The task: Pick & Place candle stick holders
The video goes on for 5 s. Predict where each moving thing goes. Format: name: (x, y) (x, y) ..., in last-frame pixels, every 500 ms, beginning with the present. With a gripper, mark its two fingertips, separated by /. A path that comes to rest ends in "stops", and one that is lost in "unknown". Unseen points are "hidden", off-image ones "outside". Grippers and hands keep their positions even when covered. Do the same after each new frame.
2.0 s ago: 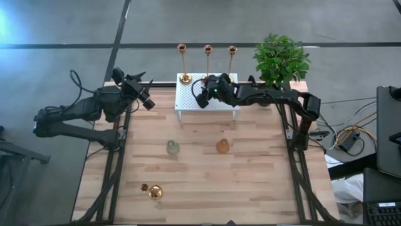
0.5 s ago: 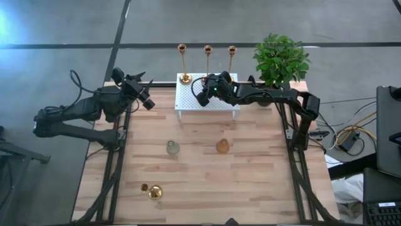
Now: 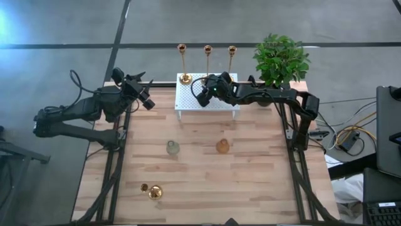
robot's right gripper: (202, 88)/(207, 84) (201, 87)/(206, 83) (200, 88)/(207, 82) (201, 88)/(209, 81) (201, 89)/(211, 82) (205, 91)/(213, 83) (214, 97)/(222, 89) (218, 118)/(225, 110) (228, 147)/(235, 140) (224, 162)/(230, 156) (219, 158)/(226, 152)

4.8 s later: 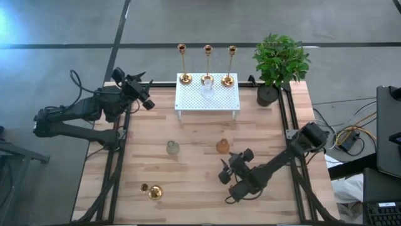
amber glass candle holder: (222, 146) (222, 146) (222, 146) (222, 146) (222, 146) (222, 146) (222, 146) (223, 146) (224, 145) (225, 141) (226, 136)
robot's left gripper: (146, 72)/(153, 79) (147, 73)/(154, 80) (151, 74)/(158, 82) (152, 72)/(157, 79) (141, 76)/(148, 84) (135, 86)/(140, 93) (135, 99)/(138, 106) (137, 111)/(139, 118) (145, 124)/(144, 131) (152, 132)/(151, 138) (156, 134)/(155, 141)
robot's right gripper: (221, 159)/(228, 153) (219, 154)/(227, 149) (218, 152)/(228, 145) (218, 152)/(228, 144) (218, 152)/(229, 144) (218, 150)/(229, 143) (218, 147)/(228, 140) (218, 144)/(227, 139) (221, 143)/(225, 140) (222, 142)/(226, 140) (223, 139)/(227, 137)

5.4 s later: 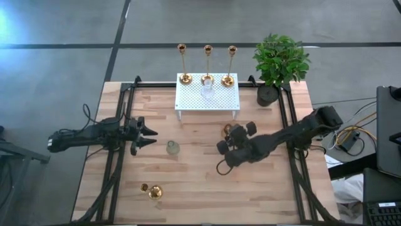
amber glass candle holder: (227, 132) (232, 114) (232, 107) (230, 101) stops
robot's right gripper: (224, 129)/(228, 126) (230, 111)/(234, 108) (229, 105)/(233, 103) (227, 99)/(231, 96) (224, 96)/(228, 93) (226, 94)/(229, 91) (227, 95)/(231, 93) (226, 96)/(230, 94) (225, 97)/(232, 93) (223, 98)/(233, 92) (223, 97)/(235, 89)

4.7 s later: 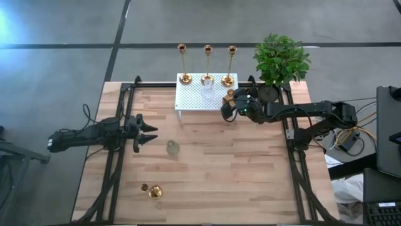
robot's left gripper: (158, 131)/(158, 137) (158, 131)/(158, 137) (158, 131)/(158, 137) (158, 131)/(158, 137) (158, 131)/(158, 137) (158, 131)/(158, 137) (158, 131)/(158, 137) (158, 131)/(158, 137) (158, 129)/(158, 135) (157, 139)/(156, 145) (158, 142)/(158, 149)
robot's right gripper: (223, 98)/(235, 90) (227, 96)/(239, 88) (237, 110)/(246, 102) (242, 128)/(245, 124) (246, 130)/(246, 130) (251, 135)/(251, 134) stops

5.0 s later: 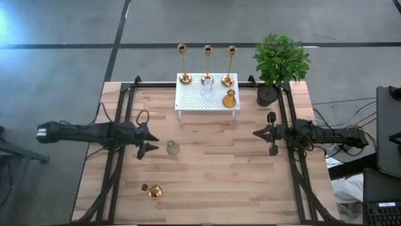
green glass candle holder: (173, 148) (173, 148) (173, 148) (173, 148) (173, 148) (174, 147) (174, 142) (177, 120) (184, 102) (187, 98) (186, 97)
robot's left gripper: (158, 142)/(158, 149) (163, 139)/(163, 150) (169, 141)/(169, 152) (174, 141)/(173, 152) (175, 142)/(175, 152) (177, 143)/(177, 148) (178, 142)/(178, 146) (181, 114)/(182, 119) (186, 94)/(188, 98) (189, 91)/(191, 95) (188, 90)/(190, 94)

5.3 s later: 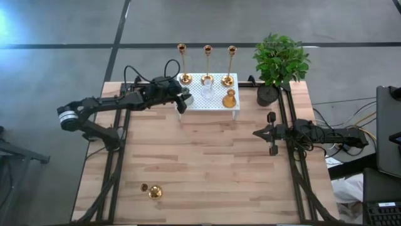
robot's left gripper: (188, 90)/(191, 94) (188, 90)/(191, 95) (188, 91)/(191, 97) (185, 90)/(191, 99) (185, 88)/(191, 98) (179, 88)/(185, 99) (161, 105)/(166, 115) (142, 143)/(140, 151) (130, 152)/(126, 161) (133, 168)/(131, 172) (141, 171)/(133, 181)

